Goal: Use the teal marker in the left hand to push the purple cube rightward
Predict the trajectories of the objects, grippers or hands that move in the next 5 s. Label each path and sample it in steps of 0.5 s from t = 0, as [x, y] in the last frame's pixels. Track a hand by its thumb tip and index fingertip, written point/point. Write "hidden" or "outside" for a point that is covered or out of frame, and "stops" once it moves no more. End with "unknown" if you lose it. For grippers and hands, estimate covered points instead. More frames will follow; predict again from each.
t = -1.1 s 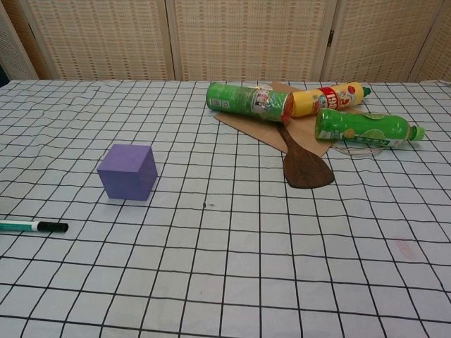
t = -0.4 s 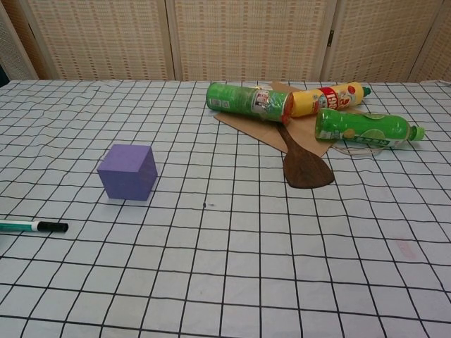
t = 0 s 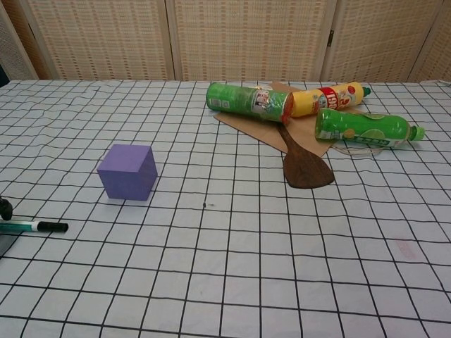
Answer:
purple cube: [128, 173] [128, 173] [128, 173] [128, 173] [128, 173] [128, 173] [138, 173] [171, 178] [222, 189] [275, 203] [313, 216]
teal marker with black cap: [27, 226] [27, 226] [27, 227] [33, 216] [23, 168] [43, 167] [76, 163] [113, 166] [165, 175] [216, 188] [229, 188]
left robot hand: [0, 234]/[7, 218] [0, 230]/[14, 210] [0, 234]/[8, 218] [0, 225]/[6, 212] [0, 179]/[0, 164] [17, 174]/[13, 162] [54, 170]/[50, 157] [91, 170]/[88, 157] [140, 178]/[136, 164] [185, 189]/[182, 175] [197, 188]/[195, 174]

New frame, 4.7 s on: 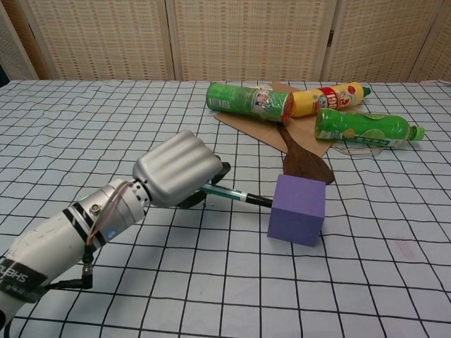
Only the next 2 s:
purple cube: [297, 210] [323, 220] [339, 227] stops
teal marker with black cap: [237, 195] [223, 184] [159, 174] [70, 180] [61, 194]
left robot hand: [204, 194]/[202, 181] [192, 184]/[190, 170] [132, 178]/[128, 164] [46, 188]/[41, 174] [36, 203]/[32, 189]

